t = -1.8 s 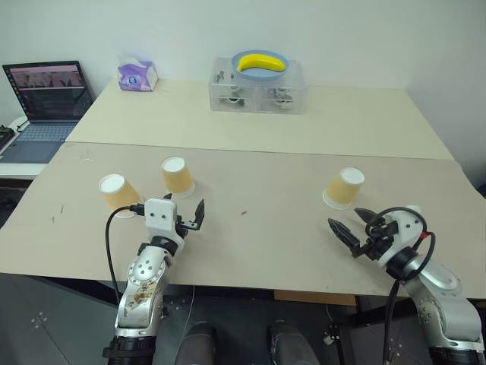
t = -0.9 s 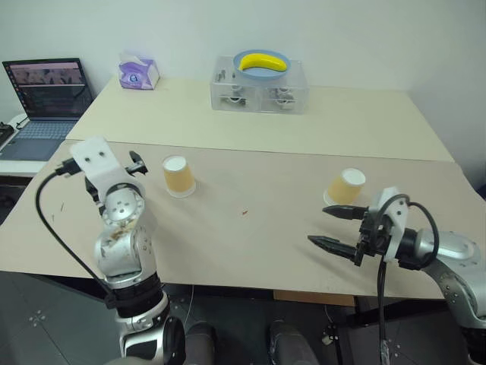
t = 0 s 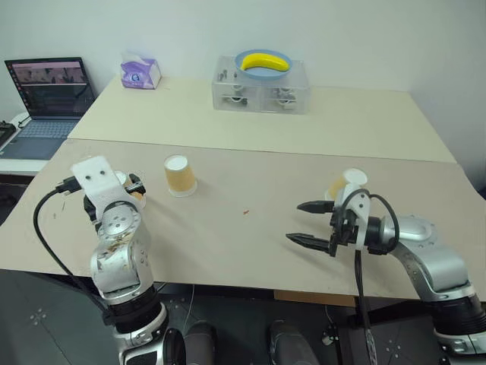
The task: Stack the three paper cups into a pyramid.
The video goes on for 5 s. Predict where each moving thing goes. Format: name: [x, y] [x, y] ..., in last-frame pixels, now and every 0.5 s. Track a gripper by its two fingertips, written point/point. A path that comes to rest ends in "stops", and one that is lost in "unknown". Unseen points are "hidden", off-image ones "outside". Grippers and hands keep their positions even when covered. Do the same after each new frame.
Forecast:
tan paper cup: [120, 195] [120, 195] [120, 195] [120, 195] [121, 194] [123, 190] [159, 100] [233, 129] [266, 180] [267, 202] [268, 208]
left gripper: [99, 187]/[131, 174] [99, 187]/[131, 174] [102, 190]/[133, 177] [103, 191]/[134, 180] [105, 188]/[132, 177] [109, 183]/[132, 174] [142, 92]/[170, 87] [219, 113]/[242, 123] [259, 159]/[274, 180] [264, 181]/[275, 204] [265, 187]/[276, 210]
right gripper: [286, 235]/[296, 207] [285, 233]/[296, 206] [286, 232]/[297, 205] [287, 231]/[299, 204] [287, 231]/[299, 204] [288, 232]/[300, 205] [292, 233]/[304, 206] [307, 233]/[321, 207] [315, 235]/[331, 210] stops

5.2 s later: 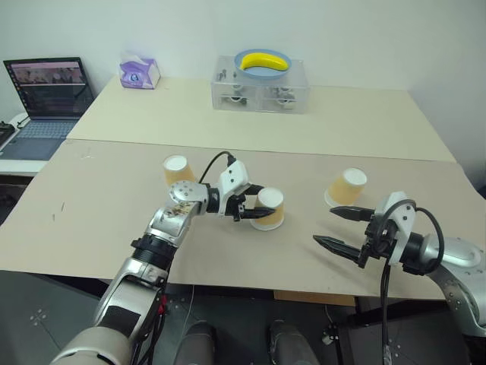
tan paper cup: [179, 176] [179, 176] [179, 176] [179, 176] [179, 176] [179, 176] [179, 176] [197, 134] [205, 169] [221, 186] [227, 195]
left gripper: [266, 189]/[276, 211] [270, 173]/[281, 202] [251, 109]/[281, 125] [156, 128]/[188, 127] [158, 148]/[190, 147] [162, 158]/[191, 156] [166, 167]/[188, 163] [185, 125]/[210, 126] [197, 153]/[218, 170] [214, 168]/[231, 189] [221, 176]/[236, 198]
right gripper: [312, 236]/[329, 210] [312, 236]/[329, 210] [313, 234]/[329, 208] [308, 231]/[323, 205] [304, 231]/[320, 206] [304, 231]/[319, 206] [305, 231]/[320, 206] [307, 231]/[322, 206] [307, 231]/[322, 205] stops

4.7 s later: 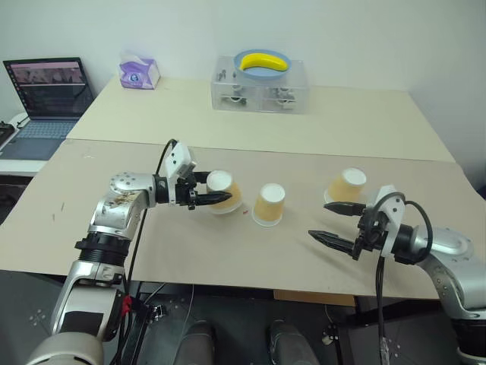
tan paper cup: [224, 192] [230, 197] [235, 197] [235, 199] [238, 203] stops
left gripper: [217, 174]/[232, 195] [224, 178]/[238, 200] [230, 179]/[243, 202] [231, 180]/[244, 204] [240, 181]/[247, 209] [234, 166]/[244, 190] [228, 151]/[241, 171] [234, 162]/[243, 190] [240, 179]/[245, 211] stops
right gripper: [308, 231]/[323, 206] [311, 227]/[327, 202] [314, 223]/[331, 198] [315, 224]/[332, 199] [315, 224]/[332, 199] [321, 215]/[341, 193] [328, 206]/[350, 187] [343, 195]/[370, 179] [346, 189]/[374, 175] [346, 184]/[373, 172] [344, 183]/[370, 172]

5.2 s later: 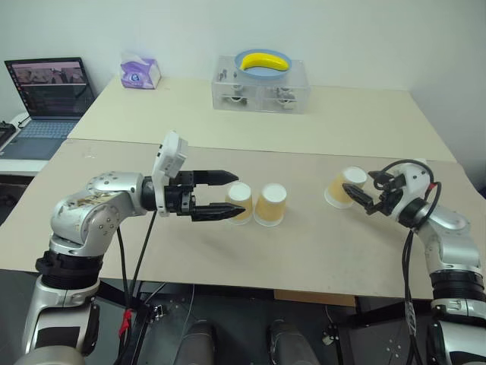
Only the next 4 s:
tan paper cup: [345, 188] [345, 182] [331, 136] [286, 146] [262, 166] [258, 173] [258, 175] stops
left gripper: [239, 178]/[246, 209] [233, 186]/[240, 217] [208, 194]/[215, 223] [205, 194]/[213, 222] [208, 193]/[217, 221] [211, 193]/[219, 221] [211, 191]/[220, 219] [212, 190]/[220, 216] [208, 181]/[221, 206]
right gripper: [342, 184]/[368, 173] [345, 178]/[363, 171] [335, 134]/[354, 121] [293, 144]/[308, 126] [270, 165]/[282, 144] [264, 172]/[275, 151] [279, 164]/[292, 145] [304, 150]/[320, 133] [330, 147]/[351, 135]

